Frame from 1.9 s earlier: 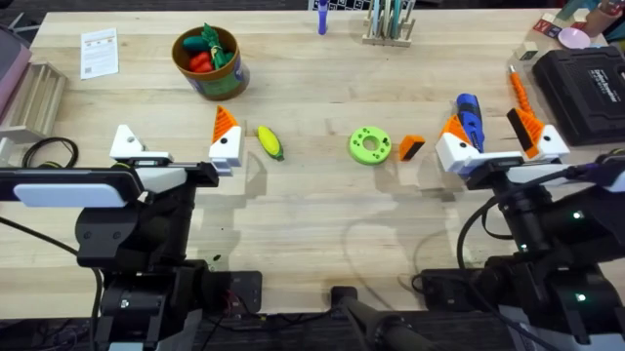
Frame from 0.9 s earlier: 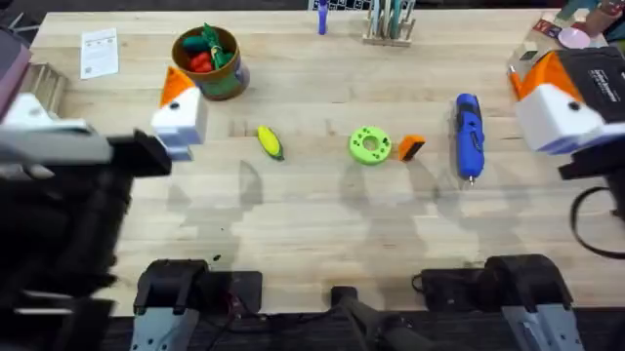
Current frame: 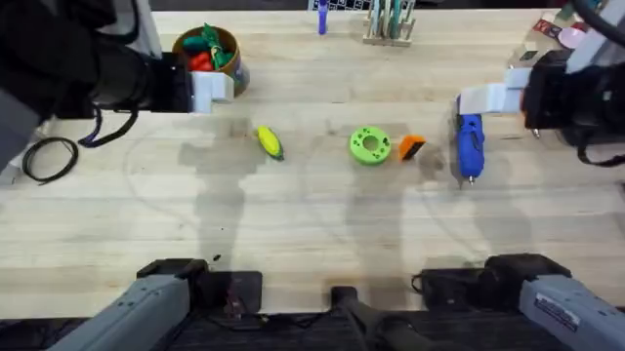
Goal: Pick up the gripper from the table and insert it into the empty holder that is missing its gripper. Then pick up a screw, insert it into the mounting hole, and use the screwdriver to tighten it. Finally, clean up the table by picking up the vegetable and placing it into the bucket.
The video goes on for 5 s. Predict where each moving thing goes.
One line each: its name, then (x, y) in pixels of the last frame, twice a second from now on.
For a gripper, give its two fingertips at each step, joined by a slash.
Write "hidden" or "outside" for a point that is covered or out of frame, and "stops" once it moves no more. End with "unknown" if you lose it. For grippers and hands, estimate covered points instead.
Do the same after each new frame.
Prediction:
left gripper: (93, 88)/(221, 88) (127, 96)/(235, 95) (207, 119)/(281, 104) (228, 150)/(283, 125) (239, 154)/(290, 136) (256, 148)/(273, 145) (253, 148)/(272, 148) (244, 123)/(262, 121) (234, 107)/(258, 105) (193, 110)/(274, 98) (154, 84)/(273, 83)

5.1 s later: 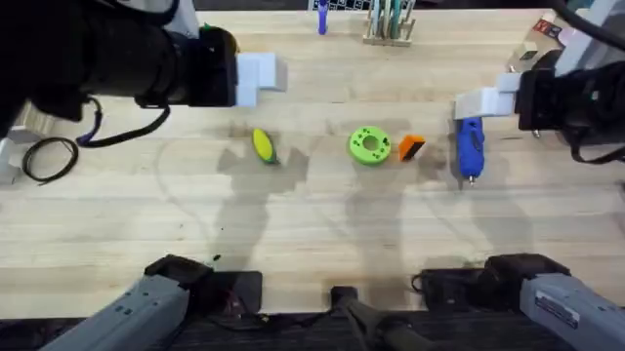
left gripper: (146, 78)/(271, 80) (125, 81)/(256, 95) (111, 81)/(246, 99) (109, 78)/(246, 87) (138, 94)/(248, 97) (123, 92)/(238, 95) (133, 94)/(246, 101) (188, 101)/(288, 141) (244, 131)/(315, 195) (254, 138)/(318, 205) (252, 138)/(317, 202)

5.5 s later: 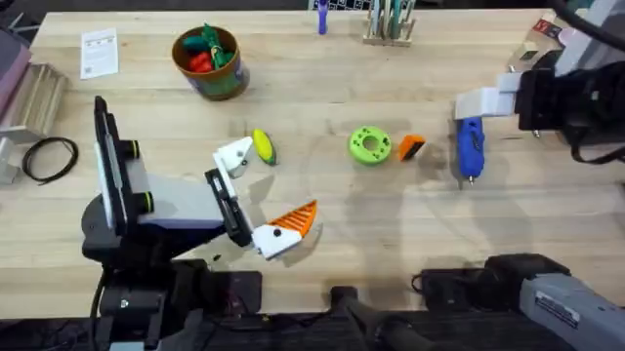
right gripper: (457, 109)/(529, 107) (457, 109)/(529, 107) (457, 109)/(529, 107) (457, 109)/(529, 107) (446, 116)/(517, 114) (407, 140)/(472, 138) (400, 141)/(461, 141) (393, 143)/(451, 144) (389, 144)/(443, 147) (390, 144)/(436, 148) (404, 145)/(421, 148)

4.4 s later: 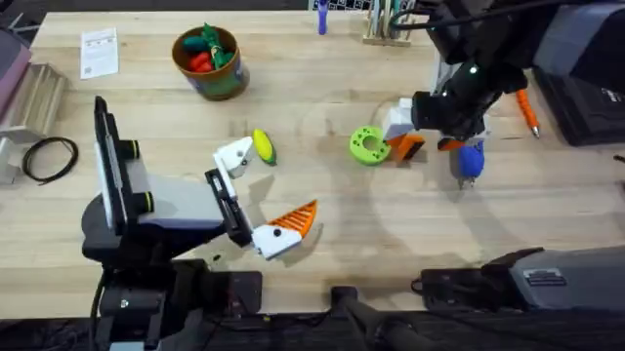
orange gripper finger piece: (411, 147) (410, 148) (428, 137) (415, 124) (375, 114) (335, 103) (310, 121) (295, 153) (284, 164) (278, 165) (274, 163)
right gripper: (387, 144)/(438, 148) (401, 145)/(424, 148) (424, 136)/(436, 140) (414, 124)/(425, 130) (378, 116)/(387, 123) (342, 107)/(348, 115) (319, 122)/(326, 131) (306, 149)/(314, 158) (294, 159)/(302, 167) (287, 158)/(296, 166) (284, 157)/(293, 165)

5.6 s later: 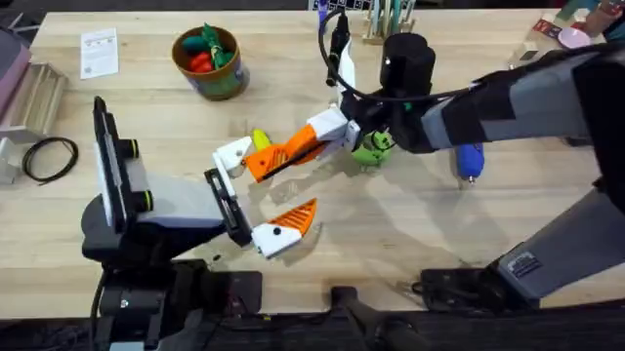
orange gripper finger piece: (270, 162) (267, 159) (261, 158) (258, 157) (256, 155) stops
left gripper: (250, 137)/(316, 198) (250, 137)/(316, 198) (247, 135)/(314, 194) (259, 138)/(314, 194) (272, 142)/(314, 193) (284, 145)/(314, 193) stops
right gripper: (279, 156)/(289, 164) (276, 153)/(286, 162) (270, 152)/(279, 161) (261, 147)/(276, 160) (252, 142)/(272, 159) (243, 137)/(269, 158) (298, 117)/(330, 130) (353, 98)/(391, 103) (366, 113)/(400, 111) (368, 135)/(395, 128) (367, 146)/(390, 138)

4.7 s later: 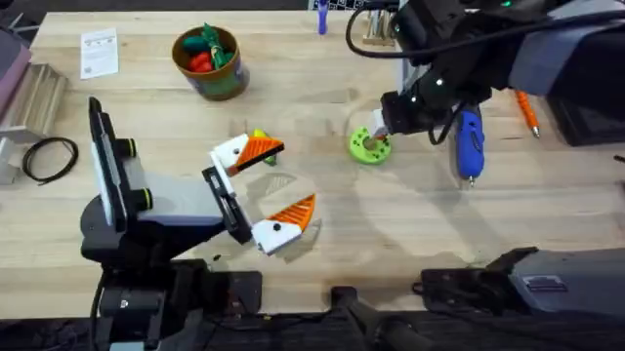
small black screw: (384, 141) (384, 141) (384, 141) (383, 142) (381, 142) (379, 143) (388, 121) (398, 94) (381, 84) hidden hidden
right gripper: (369, 144)/(394, 135) (366, 147)/(388, 140) (366, 147)/(387, 141) (368, 147)/(386, 142) (371, 145)/(384, 143) (375, 142)/(381, 144) (385, 119)/(390, 121) (396, 91)/(401, 93) (352, 93)/(357, 95) (295, 119)/(300, 121) (237, 145)/(242, 147)

